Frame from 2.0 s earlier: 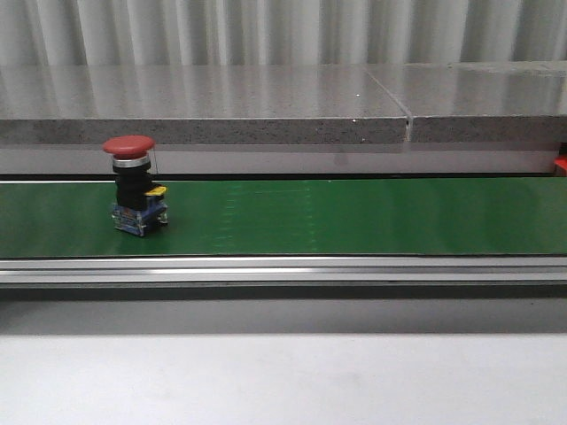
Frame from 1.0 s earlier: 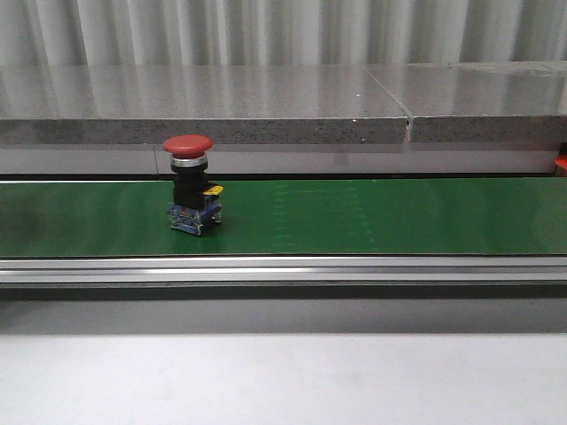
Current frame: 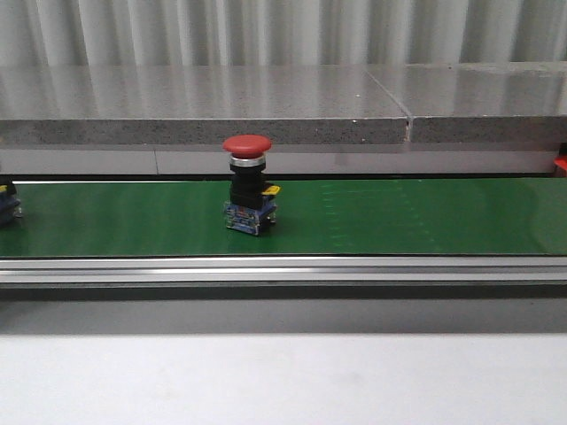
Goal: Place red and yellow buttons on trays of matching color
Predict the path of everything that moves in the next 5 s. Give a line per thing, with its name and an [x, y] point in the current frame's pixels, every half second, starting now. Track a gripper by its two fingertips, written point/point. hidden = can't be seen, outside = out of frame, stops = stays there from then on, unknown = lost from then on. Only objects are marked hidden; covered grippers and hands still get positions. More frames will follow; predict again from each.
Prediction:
red push button: [250, 185] [277, 185] [305, 185] [334, 184] [362, 184] [391, 184] [422, 184] [458, 166] [501, 99] hidden hidden
yellow push button: [0, 182] [15, 182] [38, 182] [64, 181] [92, 181] [119, 180] [147, 180] [175, 180] [205, 180] [235, 180] [262, 179]
robot's right gripper: outside outside outside outside outside [520, 99]/outside [445, 163]/[503, 145] [435, 185]/[469, 173] [526, 64]/[561, 60] outside outside

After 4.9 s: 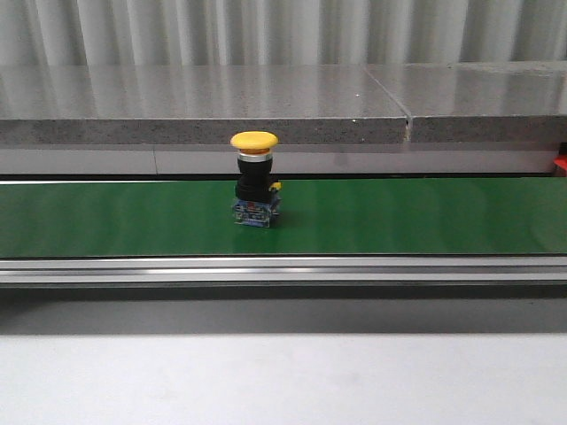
yellow push button: [256, 179] [285, 179] [313, 179] [339, 179] [367, 178] [395, 178] [428, 177] [461, 176] [488, 178] hidden hidden
robot's right gripper: outside outside outside outside outside outside [521, 144]/[563, 143] [474, 145]/[515, 137] [474, 181]/[497, 176] outside outside

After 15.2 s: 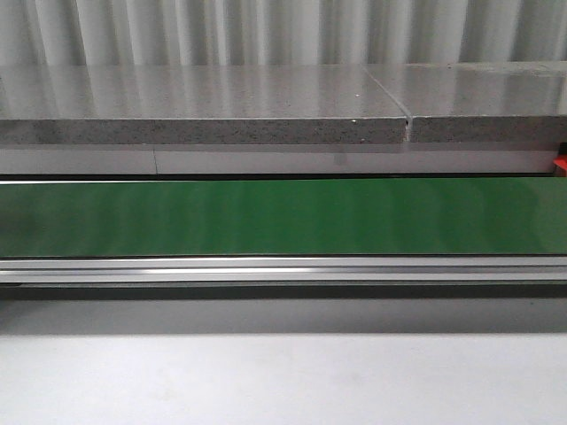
red push button: hidden hidden hidden [11, 183] [37, 182] [66, 181] [93, 181] [120, 181] [149, 181] [179, 180] [208, 180]

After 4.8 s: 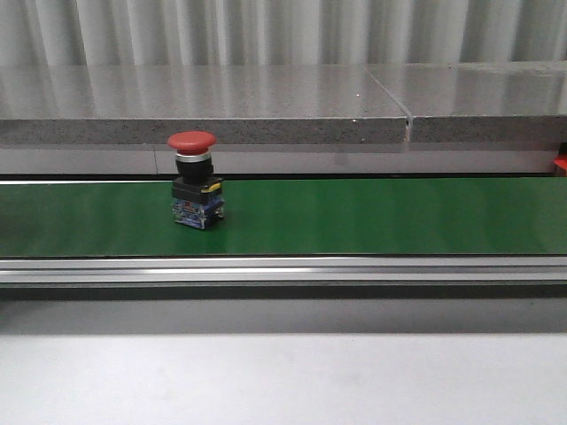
red push button: [196, 180] [225, 180] [254, 180] [281, 179] [307, 179] [335, 179] [364, 179] [396, 178] [424, 177] [454, 176] [517, 78]
yellow push button: hidden hidden [4, 182] [23, 182] [42, 182] [64, 181] [92, 181] [122, 180] [150, 180] [178, 179] [207, 179]
robot's right gripper: outside outside outside outside outside outside outside [549, 127]/outside [460, 162]/[518, 155] [449, 174]/[493, 168] [497, 92]/[531, 91]

